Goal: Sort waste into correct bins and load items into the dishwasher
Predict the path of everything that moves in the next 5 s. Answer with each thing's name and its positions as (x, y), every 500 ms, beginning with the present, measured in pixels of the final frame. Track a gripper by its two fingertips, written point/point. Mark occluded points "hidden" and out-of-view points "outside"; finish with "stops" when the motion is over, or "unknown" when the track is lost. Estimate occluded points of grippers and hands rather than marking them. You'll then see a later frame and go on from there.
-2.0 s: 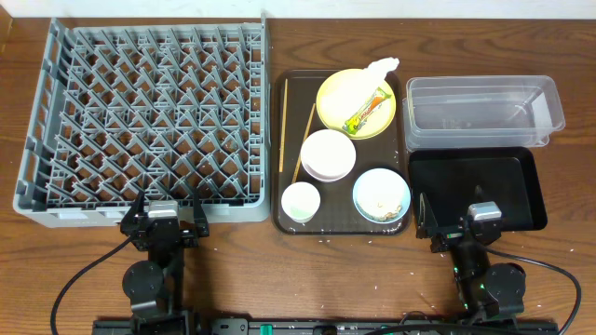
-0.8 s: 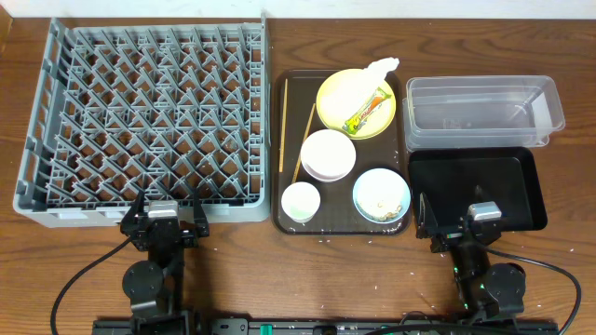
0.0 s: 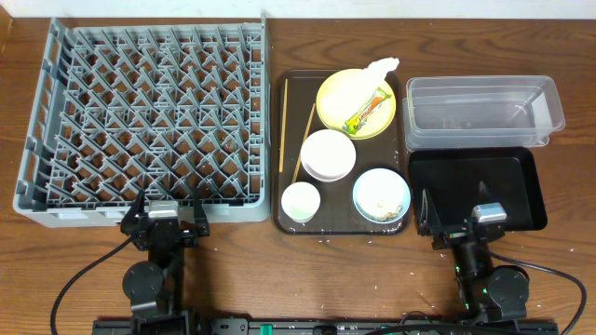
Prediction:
crumpled white napkin: (367, 82) (367, 82) (367, 82) (367, 82) (367, 82) (367, 82) (363, 82) (361, 78) (358, 82) (446, 62) (461, 94)
green and orange snack wrapper: (367, 111) (367, 111) (367, 111) (367, 111) (367, 111) (367, 111) (367, 111) (359, 104) (363, 102) (452, 78) (456, 117)
robot's left gripper: (139, 194)/(192, 193) (128, 190)/(185, 188) (103, 180)/(168, 177) (97, 149)/(162, 147) (114, 144)/(171, 141) (126, 144)/(179, 141) (132, 146)/(183, 143) stops
robot's right gripper: (427, 190)/(479, 184) (433, 186)/(487, 179) (445, 157)/(506, 149) (414, 51)/(471, 34) (344, 34)/(389, 24) (334, 72)/(375, 78) (345, 87)/(383, 104) (356, 101)/(363, 105) (358, 98)/(358, 98) (467, 77)/(467, 77) (458, 89)/(478, 113)

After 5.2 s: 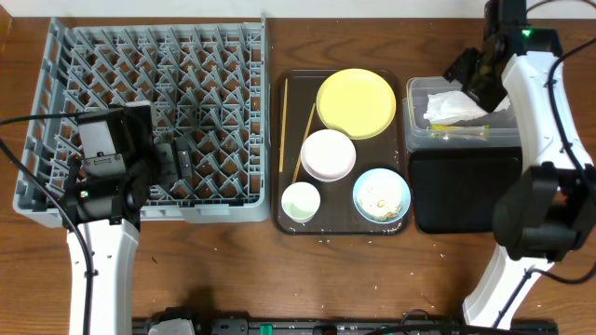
light blue bowl: (381, 195) (381, 195) (381, 195) (386, 190) (391, 185) (407, 178) (455, 170) (457, 176) (475, 173) (480, 179) (481, 181)
rice food scraps: (381, 198) (381, 198) (381, 198) (386, 193) (390, 188) (406, 181) (455, 171) hidden (472, 205) stops
robot's right gripper: (453, 80)/(478, 100) (389, 108)/(424, 111) (358, 175)/(382, 170) (353, 196)/(365, 192) (361, 206)/(361, 206) (379, 175)/(379, 175) (434, 166)/(434, 166) (449, 170)/(449, 170) (480, 165)/(480, 165) (494, 167)/(494, 167) (495, 167)/(495, 167)

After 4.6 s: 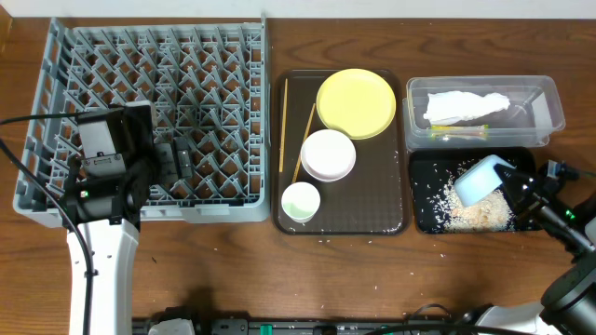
light blue bowl: (481, 181) (481, 181) (473, 174) (436, 164) (406, 177) (381, 187) stops
white cup: (301, 202) (301, 202) (301, 202) (301, 202) (301, 202) (301, 202) (301, 202) (302, 203) (312, 181) (317, 120) (284, 107)
robot's left gripper: (133, 146)/(183, 143) (133, 146)/(183, 143) (133, 146)/(183, 143) (133, 146)/(183, 143) (133, 146)/(183, 143) (133, 146)/(183, 143) (133, 146)/(183, 143) (133, 146)/(183, 142) (145, 145)/(194, 144) (206, 138)/(236, 128) (239, 136)/(249, 126)
robot's right gripper: (495, 167)/(495, 167) (494, 167)/(494, 167) (478, 166)/(478, 166) (412, 157)/(412, 157) (376, 186)/(376, 186) (356, 199)/(363, 197) (334, 176)/(353, 170) (308, 196)/(328, 188) (320, 202)/(320, 202) (347, 98)/(347, 98) (289, 100)/(289, 100)

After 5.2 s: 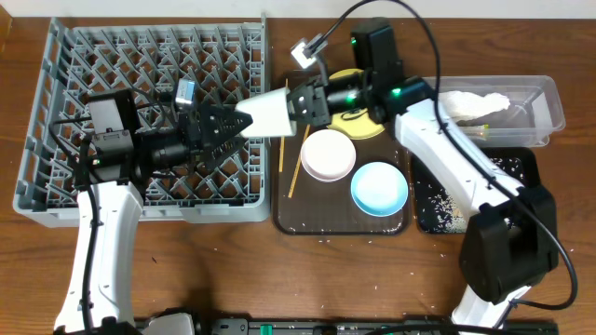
white cup: (266, 114) (249, 133) (248, 135) (249, 134) (250, 132) (252, 121) (256, 120) stops
robot's left gripper: (241, 137)/(249, 124) (247, 139)/(249, 127) (248, 139)/(248, 130) (247, 138)/(247, 129) (253, 141)/(252, 132) (261, 146)/(260, 136) (258, 145)/(257, 134) (257, 144)/(256, 134) (256, 140)/(255, 132) (255, 136)/(256, 128) (251, 133)/(252, 126)
robot's right gripper: (271, 111)/(271, 111) (251, 129)/(251, 129) (246, 132)/(246, 132) (245, 129)/(245, 129) (245, 126)/(245, 126) (244, 117)/(244, 117) (254, 117)/(254, 117) stops

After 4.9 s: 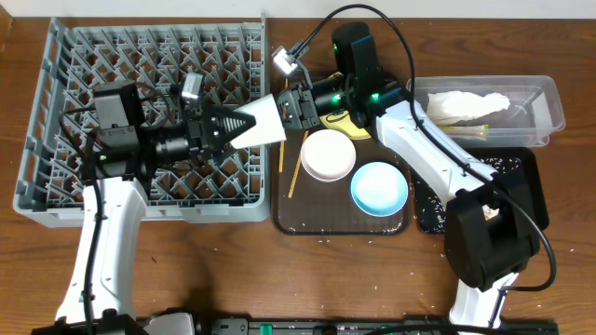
white cup: (257, 123) (258, 122) (241, 129) (225, 136) (225, 158) (234, 171) (237, 172) (237, 173) hidden hidden hidden
robot's left gripper: (251, 133)/(253, 126) (250, 132)/(251, 126) (217, 122)/(219, 114) (203, 138)/(222, 122) (204, 164)/(233, 154) (222, 174)/(249, 167) (215, 183)/(257, 172) (229, 145)/(273, 136) (292, 135)/(328, 129) (302, 151)/(330, 147) (314, 150)/(316, 150)
robot's right gripper: (254, 121)/(254, 121) (252, 127)/(252, 120) (304, 86)/(307, 79) (309, 113)/(336, 109) (325, 103)/(366, 88) (328, 105)/(369, 90) (328, 106)/(370, 90) (335, 101)/(376, 89) (374, 84)/(412, 82) stops

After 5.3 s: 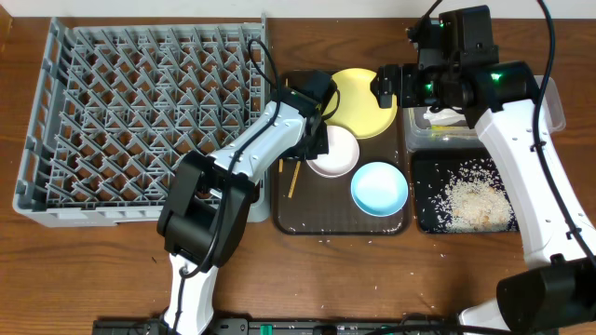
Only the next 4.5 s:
pinkish white bowl: (332, 152) (325, 152) (325, 152) (325, 152) (321, 153) (321, 153) (321, 153) (323, 153) (334, 153) (332, 138)
robot's left gripper: (313, 151)/(315, 151) (290, 121)/(291, 121) (277, 114)/(298, 113) (308, 142)/(332, 140) (314, 154)/(337, 151) (295, 131)/(323, 131) (288, 141)/(316, 139) (301, 151)/(325, 149) (319, 155)/(324, 154) (317, 149)/(318, 148)

